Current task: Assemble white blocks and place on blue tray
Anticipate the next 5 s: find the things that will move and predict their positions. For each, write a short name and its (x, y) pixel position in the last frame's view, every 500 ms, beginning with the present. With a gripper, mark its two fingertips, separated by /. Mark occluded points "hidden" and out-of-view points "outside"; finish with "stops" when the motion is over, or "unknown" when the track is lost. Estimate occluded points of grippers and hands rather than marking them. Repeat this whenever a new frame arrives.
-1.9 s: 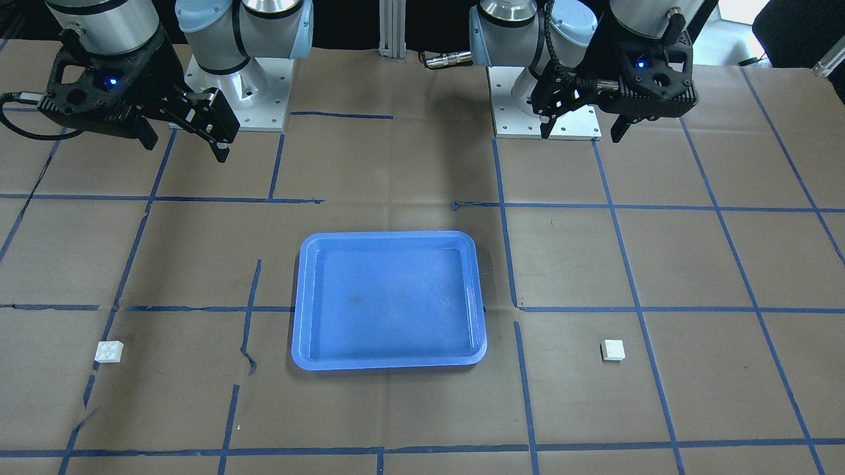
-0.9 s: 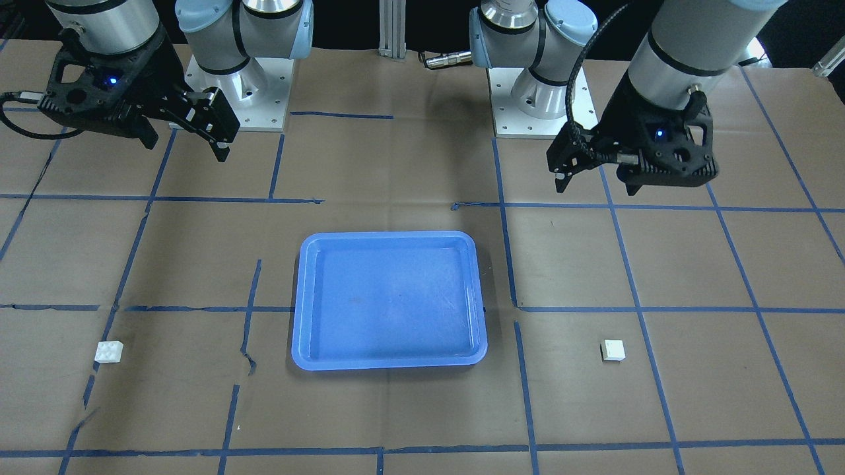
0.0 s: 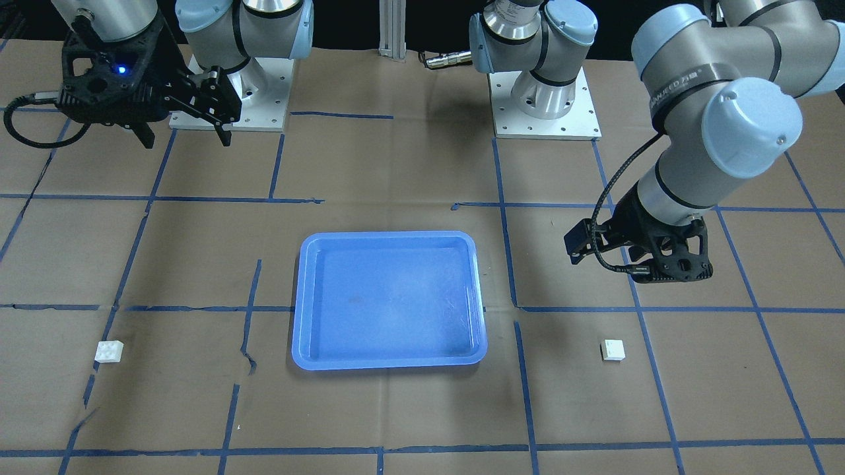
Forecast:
white block: (613, 350) (613, 350) (613, 350) (613, 350) hidden hidden (453, 315) (423, 302) (396, 290) stops
white block: (108, 351) (108, 351) (108, 351) (108, 351) (108, 351) (108, 351) (108, 351) (108, 351) (109, 350) (113, 341) (117, 333)
robot's left gripper: (632, 276)/(580, 278) (638, 319)/(589, 316) (635, 347)/(588, 342) (622, 350)/(590, 346) (616, 352)/(598, 348) (539, 347)/(524, 333) (437, 315)/(432, 298) (400, 301)/(400, 284) (397, 300)/(395, 283) (398, 309)/(394, 271) (424, 278)/(412, 232)
robot's right gripper: (223, 139)/(153, 152) (174, 139)/(114, 178) (84, 170)/(35, 222) (48, 225)/(19, 283) (66, 275)/(44, 331) (85, 300)/(70, 352) (96, 318)/(82, 368) (105, 320)/(92, 369) (110, 323)/(99, 367) (109, 340)/(104, 359) (105, 340)/(100, 359)

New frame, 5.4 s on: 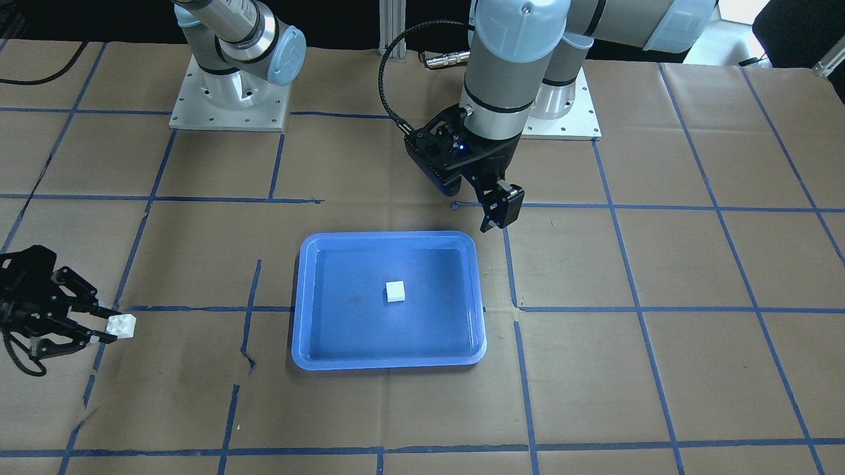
white block: (120, 326) (194, 297) (268, 269) (315, 275) (352, 281) (363, 285) (375, 290) stops
robot's left gripper: (482, 228)/(446, 187) (527, 182)/(467, 159) (575, 167)/(509, 157) (589, 153)/(522, 144) stops
robot's right gripper: (120, 318)/(115, 338) (195, 277)/(194, 296) (265, 260)/(263, 279) (323, 267)/(321, 285) (356, 277)/(355, 293) (367, 283)/(367, 299) stops

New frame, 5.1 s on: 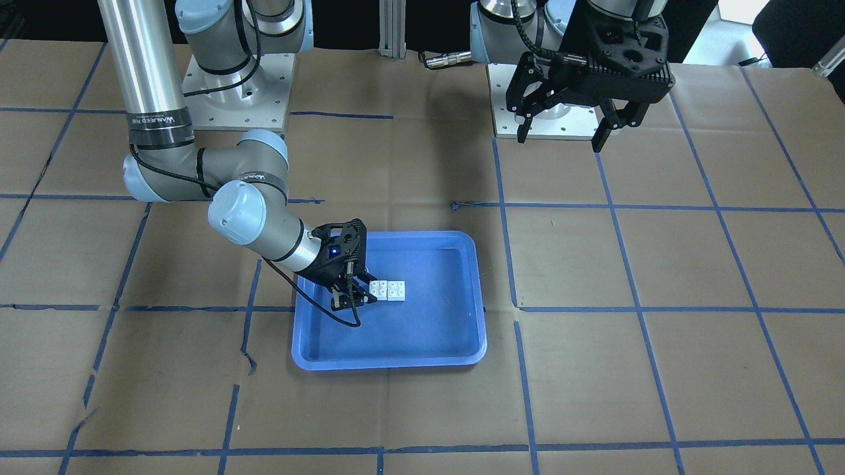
robot's left gripper: (592, 149)/(524, 140) (592, 149)/(524, 140) (593, 149)/(525, 140) (595, 149)/(527, 141) (596, 149)/(527, 141) (596, 149)/(528, 141) (597, 150)/(529, 142) (610, 155)/(542, 148) (615, 156)/(547, 150) stops
robot's right gripper: (373, 283)/(373, 299) (373, 282)/(373, 298) (373, 280)/(373, 299) (373, 278)/(372, 302) (365, 267)/(358, 310) (341, 252)/(322, 297) (292, 237)/(254, 276) (248, 212)/(190, 229) (228, 172)/(162, 169) (233, 159)/(167, 153) (232, 159)/(167, 153)

